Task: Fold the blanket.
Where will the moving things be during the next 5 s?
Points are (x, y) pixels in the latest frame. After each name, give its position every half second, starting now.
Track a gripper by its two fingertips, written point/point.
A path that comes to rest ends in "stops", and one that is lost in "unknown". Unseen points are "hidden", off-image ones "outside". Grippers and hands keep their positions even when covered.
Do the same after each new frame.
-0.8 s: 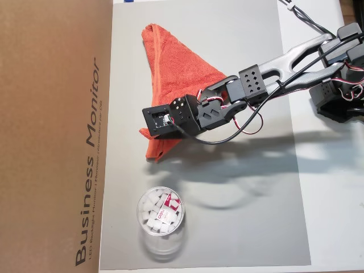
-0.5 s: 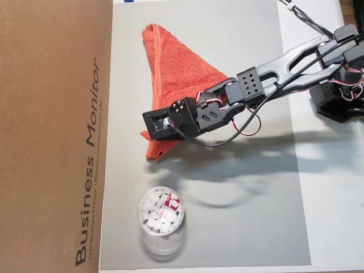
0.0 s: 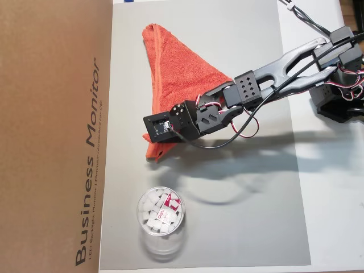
gripper: (155, 140)/(154, 139) (161, 149)/(161, 148) (162, 148)/(161, 148) (162, 150)/(155, 145) (164, 159)/(157, 151) (168, 170)/(162, 160) (175, 184)/(168, 174) (171, 169)/(169, 166) (174, 145)/(174, 145) (179, 111)/(179, 110) (186, 72)/(186, 72)

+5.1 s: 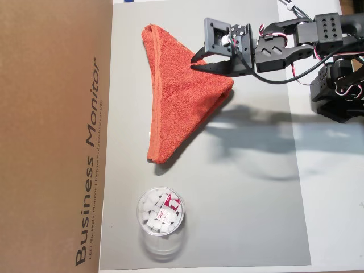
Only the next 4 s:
gripper: (189, 66)/(189, 66) (210, 55)/(210, 55) (232, 65)/(232, 65) (250, 76)/(250, 76) (253, 85)/(253, 85) (251, 87)/(251, 87) (259, 92)/(259, 92) (269, 95)/(269, 95) (269, 95)/(269, 95)

